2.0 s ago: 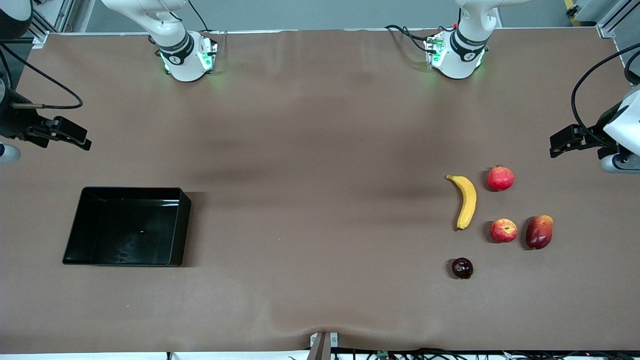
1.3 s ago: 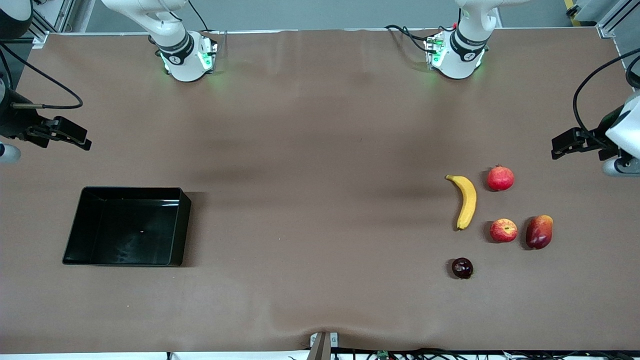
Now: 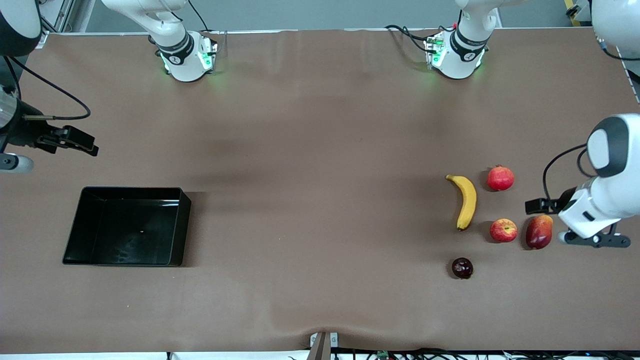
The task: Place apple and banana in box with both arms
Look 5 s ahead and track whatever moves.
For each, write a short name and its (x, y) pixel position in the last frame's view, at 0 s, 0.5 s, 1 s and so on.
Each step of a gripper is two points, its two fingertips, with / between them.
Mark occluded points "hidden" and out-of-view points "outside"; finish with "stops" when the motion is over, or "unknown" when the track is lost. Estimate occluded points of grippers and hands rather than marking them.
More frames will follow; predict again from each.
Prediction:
black box: (128, 226) (128, 226) (128, 226) (128, 226) (128, 226) (128, 226) (128, 226) (141, 223) (172, 217) (217, 211) (277, 207)
red-yellow apple: (504, 231) (504, 231) (504, 231) (504, 231) (504, 231) (504, 231) (504, 231) (509, 231) (517, 228) (517, 223) (498, 217)
robot's left gripper: (529, 211)/(564, 213) (513, 235)/(545, 237) (503, 243)/(533, 245) (498, 236)/(527, 237) (494, 231)/(522, 233) (492, 230)/(519, 232) (493, 230)/(515, 232) (498, 234)/(521, 236) (508, 227)/(533, 229) (508, 220)/(534, 223) (488, 215)/(514, 217)
robot's right gripper: (57, 150)/(95, 152) (65, 155)/(102, 157) (75, 181)/(107, 186) (63, 208)/(94, 210) (54, 231)/(83, 229) (72, 230)/(94, 230) (86, 231)/(88, 231) (83, 236)/(84, 236) (110, 232)/(110, 231) (168, 225)/(169, 225) (226, 214)/(227, 214)

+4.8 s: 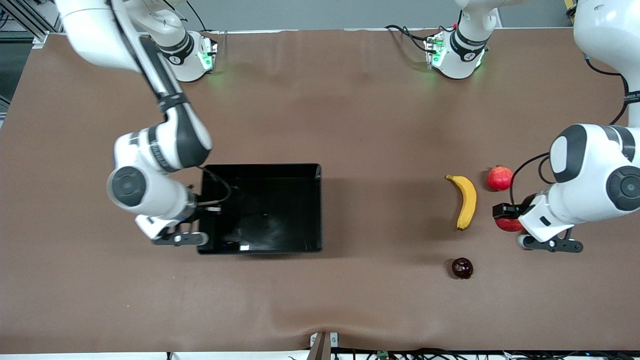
black box: (260, 208) (314, 206) (340, 204) (347, 202) stops
red-yellow apple: (509, 219) (476, 213) (442, 204) (407, 199) hidden hidden hidden hidden (372, 208) stops
robot's left gripper: (497, 216)/(523, 219) (464, 211)/(489, 211) (427, 205)/(452, 201) (395, 201)/(418, 194) (360, 202)/(382, 193) (363, 205)/(384, 197) (360, 210)/(380, 203) (359, 212)/(384, 204) (362, 220)/(388, 211) (396, 218)/(426, 207) (469, 215)/(503, 212)
robot's right gripper: (209, 215)/(210, 215) (265, 210)/(266, 210) (293, 202)/(294, 202) (294, 201)/(306, 202) (282, 204)/(310, 205) (229, 209)/(259, 207) (149, 209)/(181, 205) (75, 174)/(113, 171) (37, 134)/(77, 134) (41, 123)/(80, 126) (37, 124)/(76, 126)

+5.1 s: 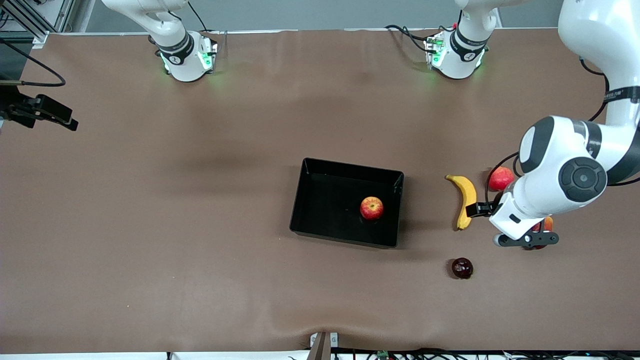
yellow banana: (465, 200) (465, 200) (465, 200) (465, 200) (464, 202) (471, 203) (462, 203) (411, 202) (368, 203) (348, 204) (339, 205)
robot's left gripper: (472, 214)/(505, 212) (462, 211)/(491, 214) (456, 204)/(482, 209) (458, 201)/(481, 206) (462, 203)/(472, 205) (473, 206)/(485, 209) (465, 206)/(478, 207) (408, 203)/(421, 203) (366, 203)/(379, 202) (346, 205)/(358, 203) (336, 202)/(348, 201)

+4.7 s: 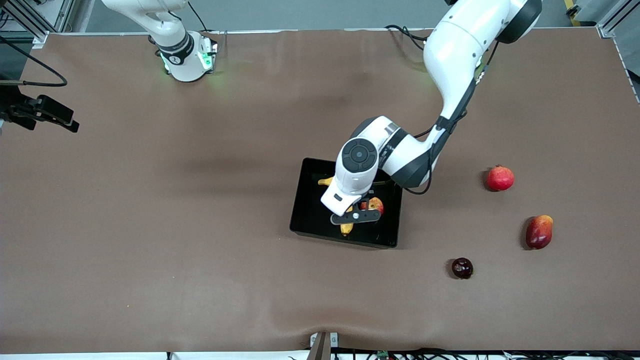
yellow banana: (342, 205) (337, 206) (332, 207) stops
robot's left gripper: (341, 204)/(353, 203) (333, 203)/(345, 202) (329, 206)/(340, 205) (328, 208)/(339, 208) (320, 210)/(346, 210) (334, 222)/(364, 219) (396, 225)/(429, 219) (473, 216)/(511, 212) (524, 193)/(565, 191) (567, 164)/(611, 163) (566, 145)/(611, 145)

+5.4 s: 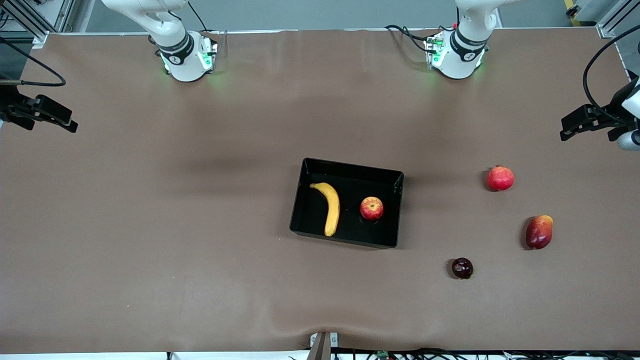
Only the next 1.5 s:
robot's left gripper: (563, 138)/(607, 138) (557, 134)/(601, 135) (545, 122)/(589, 124) (543, 114)/(587, 114)

